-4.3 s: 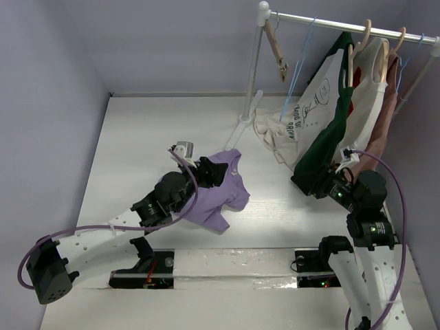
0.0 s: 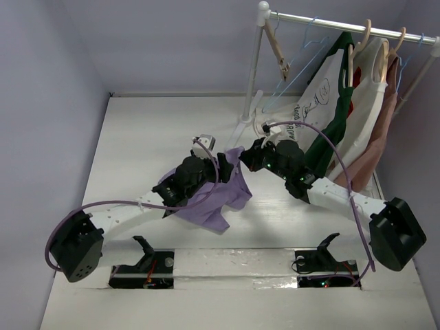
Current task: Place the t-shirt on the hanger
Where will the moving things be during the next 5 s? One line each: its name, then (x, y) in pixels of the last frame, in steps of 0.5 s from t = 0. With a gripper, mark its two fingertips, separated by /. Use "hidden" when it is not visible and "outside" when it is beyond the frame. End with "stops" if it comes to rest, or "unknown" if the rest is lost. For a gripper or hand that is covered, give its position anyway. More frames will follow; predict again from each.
robot's left gripper: (217, 162)/(231, 165) (230, 159)/(240, 162) (231, 159)/(231, 159) (231, 155)/(231, 155) (214, 128)/(214, 128) (208, 153)/(208, 153) (224, 163)/(224, 163) (233, 158)/(233, 158) stops
robot's right gripper: (239, 152)/(239, 152) (242, 156)/(242, 156) (245, 155)/(245, 155) (250, 147)/(250, 147) (236, 127)/(236, 127) (233, 151)/(233, 151) (246, 159)/(263, 156) (274, 133)/(274, 133) (297, 70)/(313, 75) (292, 64)/(303, 70) (283, 61)/(292, 66)

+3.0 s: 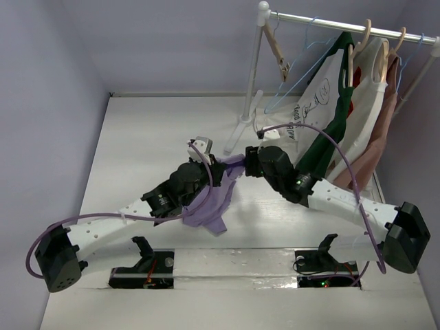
purple t-shirt: (210, 192) (213, 192) (214, 192) (214, 192) (214, 192) (214, 192) (214, 192) (214, 192) (212, 187) (210, 183) (209, 181)
blue wire hanger: (304, 69) (302, 72) (302, 72) (302, 71) (301, 71) (303, 69) (306, 63) (306, 79) (295, 131) (282, 178) (267, 195)
robot's left gripper: (224, 163)/(224, 163) (232, 157)/(232, 157) (234, 157)/(234, 157) (233, 157)/(233, 157) (234, 157)/(234, 157) (233, 157)/(233, 157) (233, 157)/(233, 157) (233, 156)/(233, 156) (229, 152)/(229, 152) (224, 132)/(224, 132) (227, 131)/(227, 131)
robot's right gripper: (246, 158)/(260, 156) (270, 139)/(270, 139) (298, 70)/(313, 74) (293, 63)/(305, 70) (284, 61)/(293, 67) (283, 59)/(285, 61) (289, 65)/(289, 65) (291, 78)/(291, 78) (285, 142)/(285, 142) (280, 194)/(280, 194) (264, 209)/(264, 209)

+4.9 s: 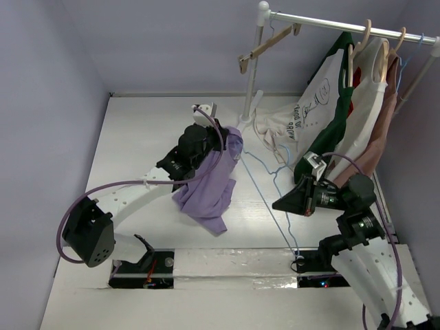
purple t-shirt: (210, 181) (207, 181) (206, 180) (206, 180) (206, 180) (206, 179) (206, 179) (206, 179) (207, 179) (211, 173) (216, 163)
blue wire hanger: (271, 195) (254, 194) (255, 189) (256, 190) (256, 185) (258, 180) (258, 181) (258, 185) (248, 175) (243, 160) (241, 145)
robot's left gripper: (226, 130)/(226, 130) (220, 128)/(220, 128) (213, 128)/(213, 128) (212, 125)/(212, 125) (210, 127)/(210, 127) (214, 122)/(214, 122) (215, 122)/(215, 122) (217, 123)/(217, 123) (226, 129)/(226, 129) (229, 132)/(229, 132) (218, 132)/(230, 136)
robot's right gripper: (271, 205)/(271, 205) (254, 201)/(254, 201) (257, 197)/(257, 197) (261, 199)/(261, 199) (261, 196)/(261, 196) (260, 193)/(260, 193) (262, 195)/(262, 195) (258, 197)/(258, 197) (247, 190)/(247, 190) (233, 157)/(233, 157) (234, 155)/(234, 155)

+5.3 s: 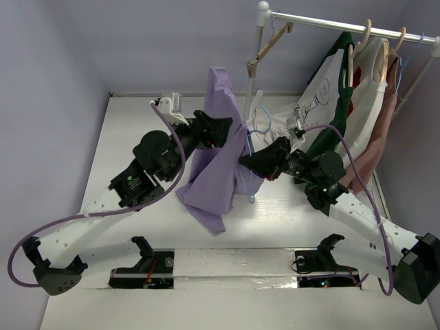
purple t-shirt: (219, 157) (220, 159) (219, 161) (219, 160) (215, 157) (212, 156) (212, 156) (207, 151) (211, 161) (213, 165) (214, 167)
blue wire hanger: (240, 136) (241, 139) (239, 141) (239, 140) (227, 136) (220, 134) (220, 133) (215, 131) (216, 140) (219, 144) (220, 146)
robot's left gripper: (212, 118)/(230, 119) (237, 116)/(252, 115) (242, 121)/(251, 120) (244, 121)/(244, 121) (224, 114)/(224, 114) (223, 116)/(223, 116) (221, 114)/(221, 114) (217, 107)/(217, 107) (219, 119)/(219, 119) (223, 126)/(223, 126) (221, 125)/(221, 125)
robot's right gripper: (240, 157)/(240, 157) (241, 159)/(241, 159) (237, 161)/(237, 161) (235, 161)/(235, 161) (251, 172)/(256, 166) (246, 183)/(257, 175) (241, 181)/(241, 181) (240, 197)/(240, 197) (235, 189)/(239, 186) (240, 194)/(253, 185) (239, 205)/(253, 192)

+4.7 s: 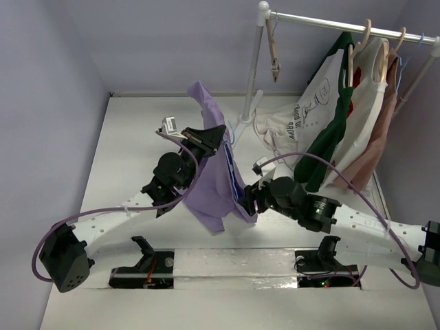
robot's right gripper: (238, 198)/(251, 189) (237, 210)/(250, 197) (240, 202)/(243, 199) (236, 203)/(239, 200) (238, 190)/(244, 187) (236, 195)/(250, 186) (238, 205)/(253, 195) (241, 207)/(253, 199) (243, 191)/(247, 188) (236, 183)/(239, 181) (237, 195)/(254, 181)

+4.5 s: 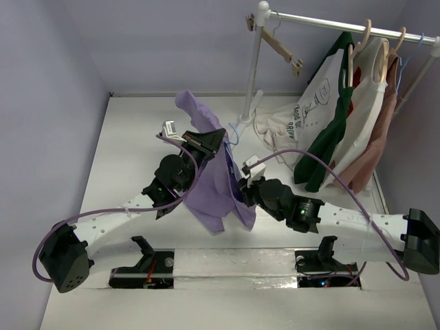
purple t-shirt: (214, 168) (212, 165) (211, 163) (211, 163) (212, 163) (211, 161) (217, 165) (226, 171) (235, 176) (245, 182) (254, 187)
blue wire hanger: (220, 148) (218, 145) (216, 142) (217, 142) (219, 144) (218, 144) (225, 145) (235, 147) (245, 148) (255, 150) (266, 152)
robot's left gripper: (222, 129)/(222, 129) (221, 127)/(221, 127) (218, 123)/(218, 123) (220, 123)/(220, 123) (222, 127)/(222, 127) (221, 126)/(221, 126) (215, 131)/(225, 126) (190, 121)/(204, 114) (195, 131)/(210, 130) (216, 119)/(219, 119) (214, 115)/(214, 115)
robot's right gripper: (236, 183)/(239, 181) (238, 197)/(255, 183) (239, 207)/(246, 201) (240, 195)/(243, 193) (237, 185)/(239, 184) (233, 174)/(235, 172) (239, 177)/(240, 176) (262, 192)/(262, 191) (271, 192)/(271, 192) (277, 194)/(277, 194) (285, 195)/(285, 194)

